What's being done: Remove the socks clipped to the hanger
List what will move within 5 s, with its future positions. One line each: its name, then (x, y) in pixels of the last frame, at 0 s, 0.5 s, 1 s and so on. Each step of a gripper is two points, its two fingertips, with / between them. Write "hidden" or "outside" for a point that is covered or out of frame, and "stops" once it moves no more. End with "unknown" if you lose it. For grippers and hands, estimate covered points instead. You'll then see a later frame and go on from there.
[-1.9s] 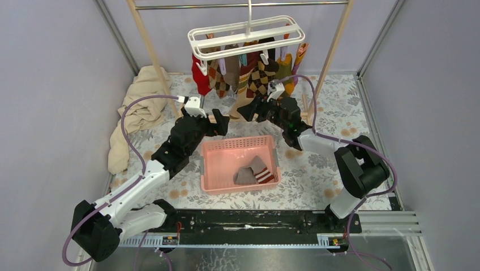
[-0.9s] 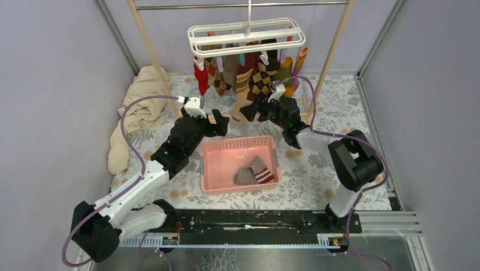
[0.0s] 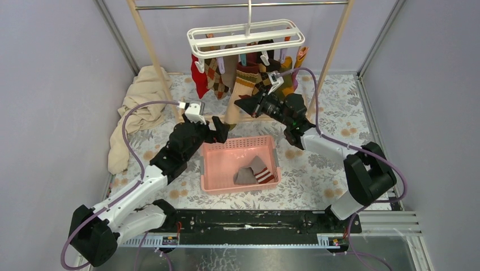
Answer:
tan, olive and maroon striped sock: (241, 93) (230, 93) (225, 94) (219, 92) (219, 90) (222, 92) (225, 96) (227, 98) (228, 97) (227, 103) (216, 142)
magenta sock with orange cuff: (296, 77) (295, 78) (295, 79) (294, 82) (291, 87) (292, 86) (291, 82) (292, 82) (291, 78) stops
robot's left gripper: (211, 122)/(230, 125) (212, 121)/(230, 125) (217, 122)/(221, 123) (210, 109)/(213, 109) (209, 108)/(212, 109) (213, 113)/(216, 113) (220, 117)/(223, 118) (223, 119)/(226, 120) (225, 121)/(227, 122) stops
robot's right gripper: (236, 101)/(236, 101) (219, 109)/(219, 109) (214, 117)/(214, 117) (221, 113)/(228, 108) (252, 76)/(259, 72) (249, 64)/(253, 60) (240, 62)/(245, 57) (237, 63)/(242, 58) (236, 60)/(239, 56) stops

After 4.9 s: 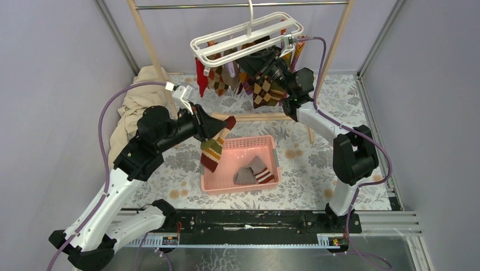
white clip hanger: (247, 37) (261, 43) (267, 34) (265, 30) (262, 31) (262, 33) (261, 33) (259, 31) (263, 32) (267, 34) (261, 35)
tan, olive and maroon striped sock: (215, 142) (223, 144) (235, 160) (240, 167) stops
dark brown argyle sock: (265, 84) (277, 88) (276, 88) (270, 88) (268, 89) (271, 90) (272, 89) (273, 84) (274, 86) (276, 88) (283, 80)
magenta sock with orange cuff: (293, 75) (298, 85) (299, 95) (296, 104) (295, 105) (297, 98) (301, 93) (306, 91) (309, 92) (311, 93) (307, 72)
robot's left gripper: (225, 123)/(228, 123) (230, 138)/(232, 139) (231, 151)/(236, 152) (228, 154)/(239, 155) (226, 153)/(241, 155) (226, 152)/(241, 154) (229, 149)/(244, 151) stops
robot's right gripper: (235, 58)/(238, 54) (245, 80)/(250, 73) (241, 83)/(249, 77) (231, 87)/(237, 79) (237, 91)/(248, 85) (244, 98)/(257, 90) (246, 96)/(261, 87) (239, 99)/(250, 88) (245, 98)/(258, 82) (243, 93)/(256, 77) (244, 83)/(260, 78)

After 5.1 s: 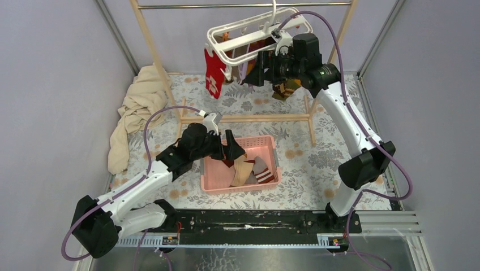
white clip hanger: (259, 35) (259, 41) (264, 37) (268, 32) (270, 31) (273, 34) (276, 38) stops
dark brown argyle sock: (285, 76) (295, 88) (285, 86) (275, 84) (279, 82) (285, 80) (287, 86) (287, 90) (287, 87) stops
magenta sock with orange cuff: (305, 64) (304, 69) (306, 85) (309, 101) (311, 107) (315, 98) (317, 90) (318, 90) (321, 89) stops
robot's left gripper: (230, 150)/(245, 152) (229, 151)/(244, 153) (230, 152)/(245, 154) (229, 153)/(245, 155) (230, 153)/(245, 155) (230, 155)/(245, 157) (231, 154)/(246, 156) (231, 153)/(246, 155) (231, 153)/(246, 155) (236, 142)/(251, 144) (239, 134)/(254, 136)
robot's right gripper: (245, 81)/(261, 78) (250, 85)/(262, 85) (260, 95)/(273, 90) (250, 90)/(256, 88) (250, 89)/(256, 89) (251, 82)/(263, 83) (254, 82)/(262, 77) (254, 84)/(256, 80) (264, 105)/(271, 98) (275, 119)/(291, 120) (279, 122)/(291, 122)

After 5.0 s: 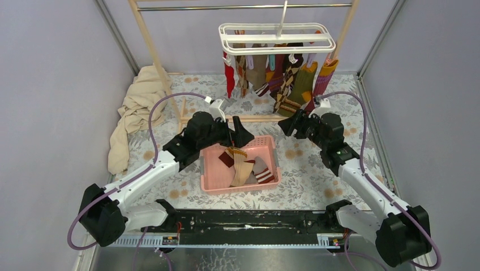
dark brown argyle sock: (287, 85) (289, 87) (289, 86) (289, 86) (288, 85) (287, 86) (290, 90) (294, 91) (297, 94) stops
robot's left gripper: (238, 134)/(254, 136) (238, 133)/(253, 135) (237, 133)/(252, 135) (236, 133)/(252, 135) (236, 133)/(252, 136) (241, 128)/(256, 131) (261, 110)/(274, 119) (293, 83)/(313, 93) (292, 70)/(316, 77) (284, 59)/(306, 63) (283, 58)/(305, 62)
robot's right gripper: (279, 122)/(291, 122) (265, 114)/(278, 115) (272, 106)/(288, 109) (276, 103)/(284, 104) (285, 97)/(285, 97) (286, 102)/(286, 102) (294, 112)/(294, 112) (302, 108)/(302, 108) stops

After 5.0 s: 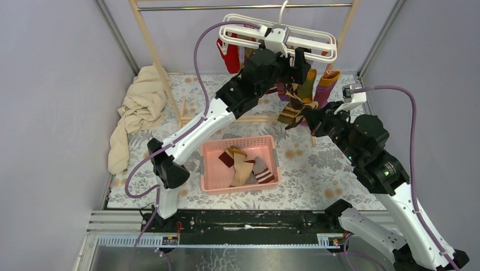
dark brown argyle sock: (295, 95) (295, 97) (294, 96) (293, 96) (292, 97) (291, 97) (291, 99) (292, 103) (290, 109) (281, 122) (272, 135)
robot's left gripper: (282, 59)/(304, 62) (279, 63)/(300, 65) (274, 59)/(295, 60) (276, 61)/(297, 62) (279, 58)/(294, 59) (283, 58)/(288, 58) (282, 59)/(287, 59) (282, 59)/(286, 59) (278, 58)/(288, 59) (282, 58)/(285, 58) (275, 61)/(290, 62)
robot's right gripper: (304, 110)/(304, 110) (304, 111)/(304, 111) (301, 112)/(301, 112) (301, 112)/(301, 112) (300, 113)/(300, 113) (299, 114)/(299, 114) (294, 119)/(294, 119) (296, 127)/(296, 127) (296, 127)/(296, 127) (293, 127)/(293, 127) (284, 130)/(284, 130)

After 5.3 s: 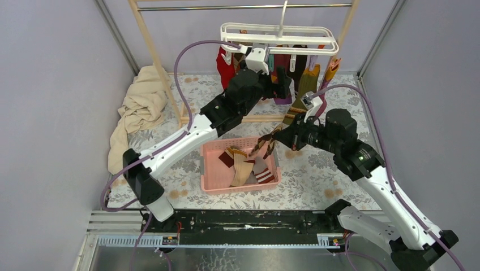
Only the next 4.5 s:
dark brown argyle sock: (266, 144) (256, 156) (248, 163) stops
robot's left gripper: (265, 74)/(287, 77) (250, 89)/(272, 93) (229, 112)/(250, 114) (224, 120)/(244, 122) (230, 124)/(250, 126) (240, 127)/(259, 130) (243, 127)/(262, 130) (244, 128)/(263, 132) (245, 127)/(264, 130) (269, 117)/(289, 123)
robot's right gripper: (274, 135)/(274, 135) (260, 154)/(260, 154) (251, 165)/(261, 161) (263, 132)/(279, 127) (308, 109)/(327, 114) (309, 118)/(325, 125) (307, 113)/(322, 121) (307, 110)/(317, 115) (311, 110)/(313, 111) (312, 115)/(314, 116)

